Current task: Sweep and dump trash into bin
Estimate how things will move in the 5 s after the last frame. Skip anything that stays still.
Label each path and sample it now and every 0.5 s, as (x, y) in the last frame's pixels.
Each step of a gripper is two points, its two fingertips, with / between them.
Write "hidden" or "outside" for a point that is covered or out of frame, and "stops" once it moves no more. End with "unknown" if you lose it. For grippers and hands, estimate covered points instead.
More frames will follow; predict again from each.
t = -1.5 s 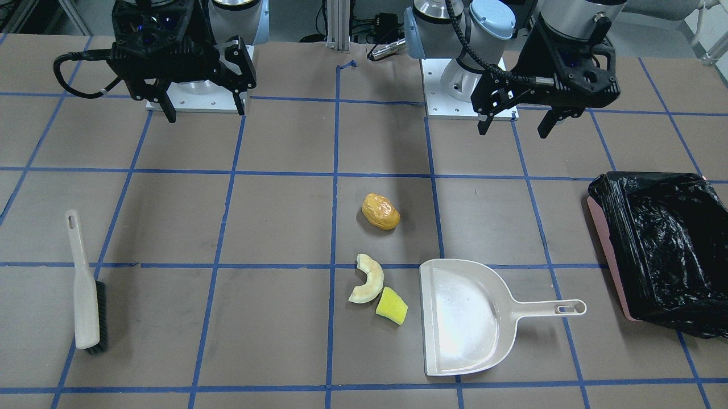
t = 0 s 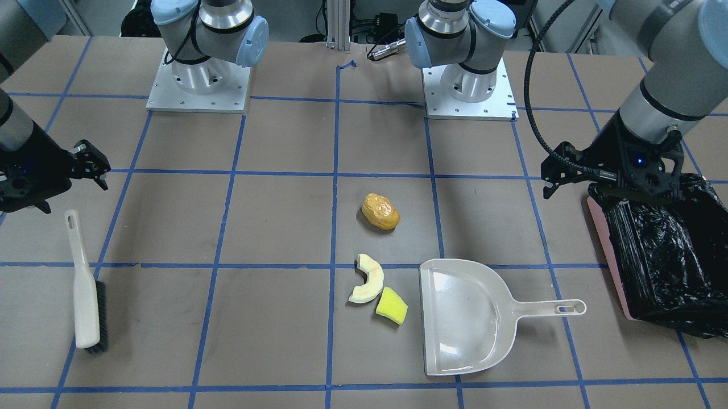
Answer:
white hand brush with black bristles: (86, 289) (86, 289) (86, 289) (93, 289) (124, 286) (182, 277) (239, 268) (296, 268) (352, 288) (408, 309) (402, 293)
pale curved melon slice: (367, 278) (367, 278) (367, 278) (367, 278) (367, 278) (367, 278) (367, 278) (377, 283) (407, 297) (438, 312) (453, 299)
yellow sponge piece: (391, 306) (391, 306) (391, 306) (391, 306) (391, 306) (391, 306) (391, 306) (400, 313) (425, 336) (451, 359) (460, 345)
robot's left gripper: (599, 208)/(545, 195) (617, 252)/(568, 226) (617, 292)/(580, 251) (610, 321)/(588, 276) (598, 332)/(580, 287) (580, 333)/(564, 289) (569, 334)/(554, 291) (551, 333)/(537, 292) (544, 322)/(534, 296) (539, 315)/(533, 300) (533, 314)/(528, 298)
robot's right gripper: (105, 188)/(52, 209) (90, 208)/(45, 230) (92, 217)/(57, 235) (87, 222)/(63, 234) (80, 227)/(66, 233) (113, 231)/(98, 235) (221, 210)/(207, 210) (326, 192)/(314, 189) (384, 210)/(372, 207) (430, 231)/(418, 228) (463, 233)/(450, 231)

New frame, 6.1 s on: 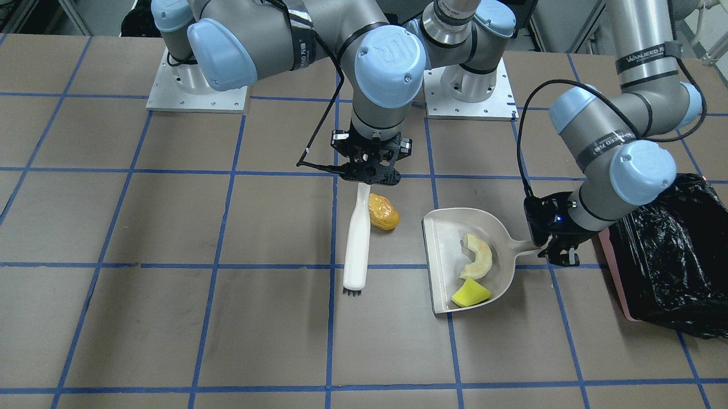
white hand brush with black bristles: (357, 240) (334, 214) (310, 189) (303, 176) (314, 174) (324, 173) (343, 178) (373, 190) (406, 199) (404, 200) (351, 217)
white dustpan: (474, 258) (465, 240) (455, 223) (450, 214) (450, 214) (450, 214) (450, 214) (450, 214) (452, 214) (450, 217) (455, 222)
orange-brown potato: (381, 211) (381, 211) (381, 211) (381, 211) (381, 211) (381, 211) (386, 213) (397, 215) (425, 215) (434, 218) (441, 224)
pale curved melon slice: (478, 257) (468, 239) (458, 221) (453, 212) (453, 212) (453, 212) (453, 212) (453, 212) (457, 213) (456, 216) (462, 221)
yellow sponge piece: (471, 293) (461, 274) (452, 254) (447, 244) (447, 244) (447, 244) (447, 244) (447, 244) (449, 245) (448, 248) (458, 254)
robot's left gripper: (539, 257)/(535, 243) (520, 222)/(517, 209) (511, 210)/(508, 197) (509, 208)/(506, 195) (509, 208)/(506, 195) (509, 208)/(505, 195) (508, 208)/(505, 195) (508, 208)/(505, 196) (509, 208)/(506, 196) (508, 211)/(505, 198) (505, 214)/(500, 201)
robot's right gripper: (375, 163)/(361, 161) (345, 130)/(332, 127) (332, 120)/(320, 116) (329, 113)/(318, 108) (334, 110)/(323, 105) (349, 113)/(339, 108) (371, 128)/(361, 124) (379, 134)/(368, 134) (403, 142)/(392, 144) (399, 140)/(388, 142) (365, 143)/(353, 144)

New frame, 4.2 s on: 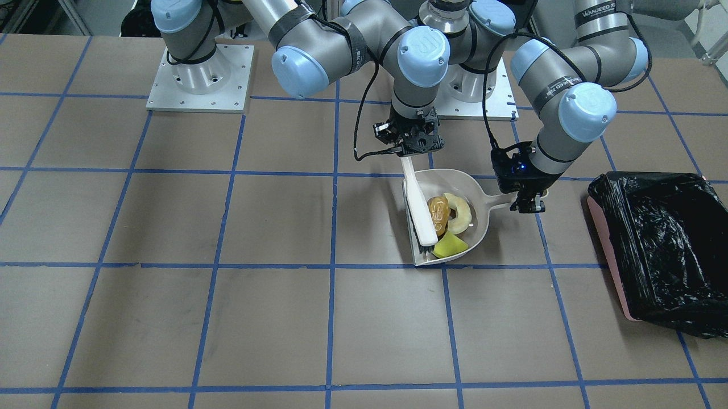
white hand brush with black bristles: (417, 201) (397, 199) (322, 228) (241, 258) (162, 275) (83, 292) (81, 297) (81, 298) (86, 291) stops
white dustpan: (453, 215) (449, 218) (460, 225) (489, 228) (572, 216) (655, 205) (691, 183) (712, 166) (704, 157) (696, 172) (689, 189)
orange-brown potato: (437, 215) (433, 220) (446, 226) (477, 228) (563, 216) (648, 204) (690, 186) (701, 188) (649, 234) (650, 246) (656, 255)
pale curved melon slice: (458, 214) (454, 218) (467, 223) (495, 223) (573, 206) (651, 188) (689, 167) (711, 158) (700, 176) (679, 199) (658, 223)
yellow sponge piece: (449, 245) (447, 249) (465, 257) (500, 259) (592, 244) (683, 230) hidden hidden (719, 208) hidden hidden
robot's left gripper: (511, 209)/(507, 196) (507, 212)/(503, 199) (506, 215)/(502, 203) (542, 216)/(535, 204) (619, 197)/(609, 184) (693, 162)/(680, 152) outside outside outside outside outside
robot's right gripper: (406, 143)/(395, 145) (391, 139)/(380, 140) (344, 151)/(331, 151) (246, 183)/(232, 182) (136, 210)/(121, 210) (101, 221)/(88, 221) (98, 227)/(84, 226) (102, 231)/(72, 230) (99, 229)/(51, 227) (63, 199)/(4, 197) (81, 164)/(13, 164)

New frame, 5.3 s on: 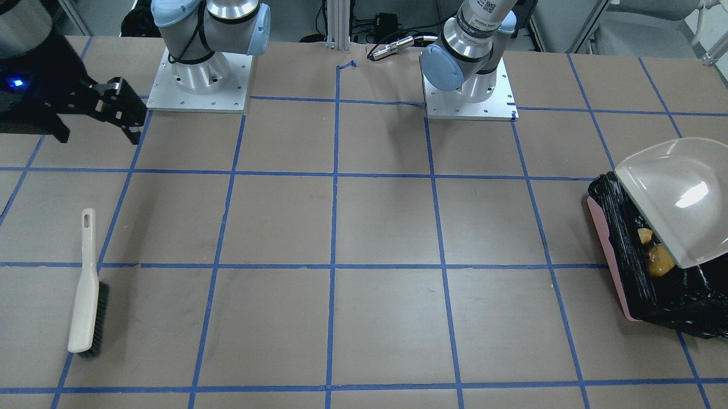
white dustpan: (685, 199) (611, 248) (551, 285) (516, 296) (482, 307) (466, 313) stops
robot's left gripper: outside (719, 238)/(709, 221) (610, 298)/(604, 280) (551, 319)/(548, 302) (534, 323)/(532, 307) (530, 324)/(528, 308) (530, 329)/(523, 302) (545, 332)/(522, 285) (531, 276)/(492, 235) (530, 203)/(479, 177) (545, 151)/(490, 144)
robot's right gripper: (135, 141)/(69, 139) (184, 113)/(124, 109) stops

